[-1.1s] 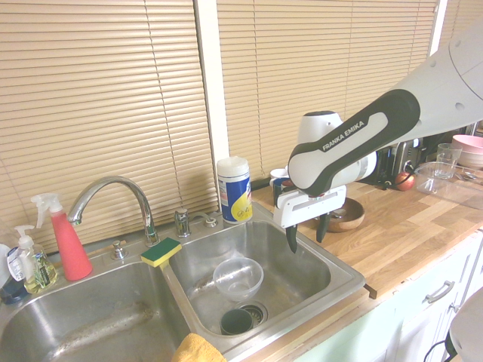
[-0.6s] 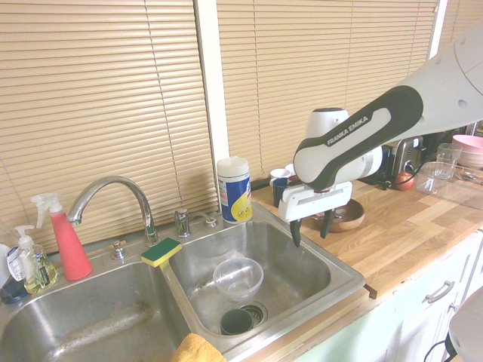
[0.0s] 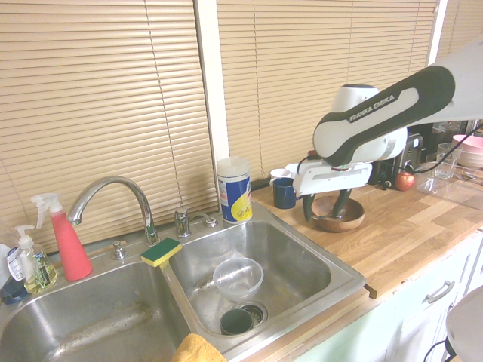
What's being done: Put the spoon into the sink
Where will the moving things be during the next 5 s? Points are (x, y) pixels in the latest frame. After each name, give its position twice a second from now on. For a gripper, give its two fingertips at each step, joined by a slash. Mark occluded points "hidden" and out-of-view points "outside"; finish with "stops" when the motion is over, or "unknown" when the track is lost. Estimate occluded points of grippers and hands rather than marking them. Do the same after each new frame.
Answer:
metal spoon: (330, 215) (330, 215) (330, 215) (330, 215) (330, 215) (330, 215) (329, 215) (330, 215) (331, 215) (330, 212) (326, 204)
robot gripper: (309, 221)/(334, 216) (312, 217)/(337, 216) (313, 217)/(338, 216) (314, 218)/(339, 218) (316, 217)/(343, 219) (318, 216)/(347, 221) (321, 218)/(345, 222) (325, 219)/(338, 221) (328, 220)/(333, 221) (327, 217)/(332, 218) (323, 210)/(328, 211)

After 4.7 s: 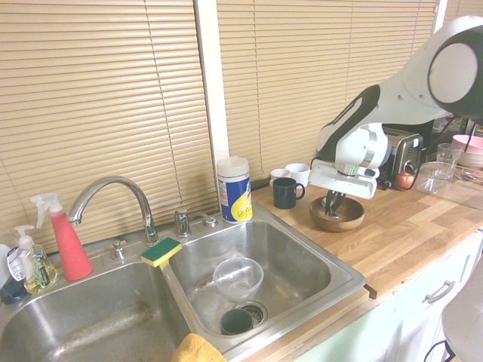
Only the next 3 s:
metal spoon: (330, 209) (323, 200) (295, 195) (252, 235) (257, 284) (266, 295) (269, 300)
robot gripper: (327, 215)/(331, 216) (319, 206)/(324, 206) (292, 198)/(297, 199) (250, 234)/(254, 232) (258, 289)/(262, 287) (266, 301)/(270, 299) (264, 296)/(269, 293)

